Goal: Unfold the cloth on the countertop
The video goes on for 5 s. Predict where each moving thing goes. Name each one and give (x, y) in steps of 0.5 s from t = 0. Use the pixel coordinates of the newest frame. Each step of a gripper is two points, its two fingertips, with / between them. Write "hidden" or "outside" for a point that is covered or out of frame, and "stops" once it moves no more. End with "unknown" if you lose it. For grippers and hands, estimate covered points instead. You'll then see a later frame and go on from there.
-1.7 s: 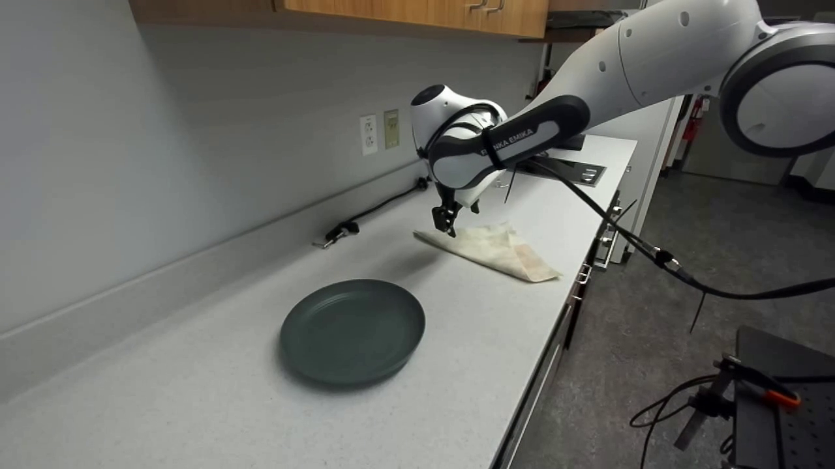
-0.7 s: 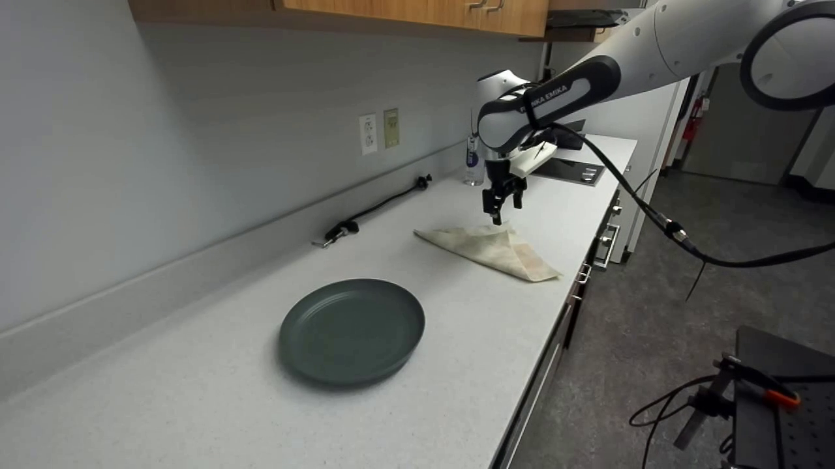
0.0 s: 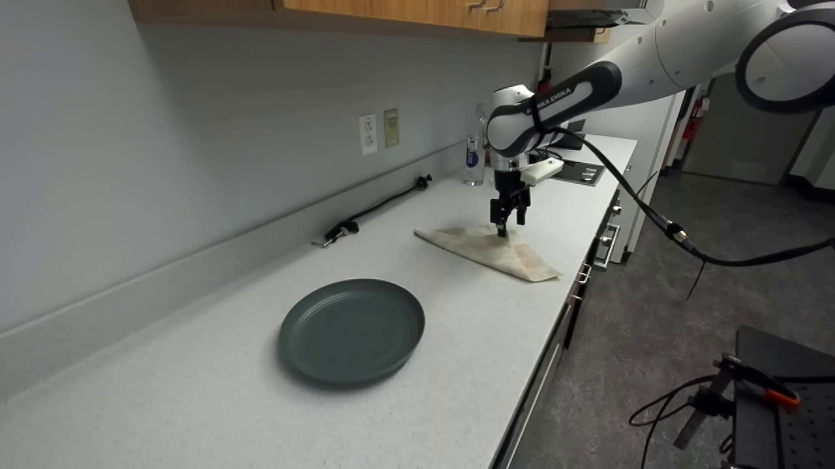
gripper: (522, 224)/(505, 236) (521, 232)/(503, 244) (513, 231)/(495, 242) (508, 240)/(493, 249) (503, 244)/(499, 246) (507, 241)/(499, 246) (511, 235)/(493, 245) (508, 238)/(495, 245) (504, 236)/(492, 243) (501, 238)/(494, 242) (497, 240)/(496, 241)

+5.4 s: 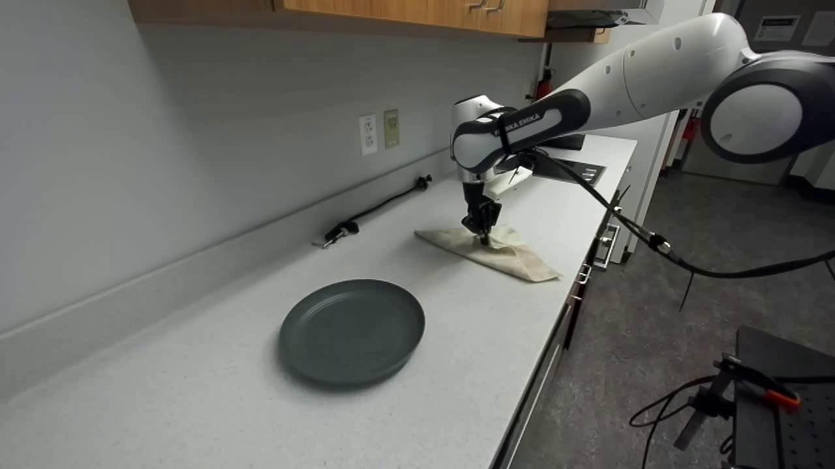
gripper: (488, 243)/(488, 243) (466, 256)/(466, 257) (453, 260)/(453, 261) (446, 270)/(446, 270) (448, 272)/(444, 278) (453, 261)/(442, 281) (473, 245)/(460, 268) (517, 236)/(502, 260) (538, 222)/(520, 248) (550, 203)/(528, 231) (552, 194)/(527, 222)

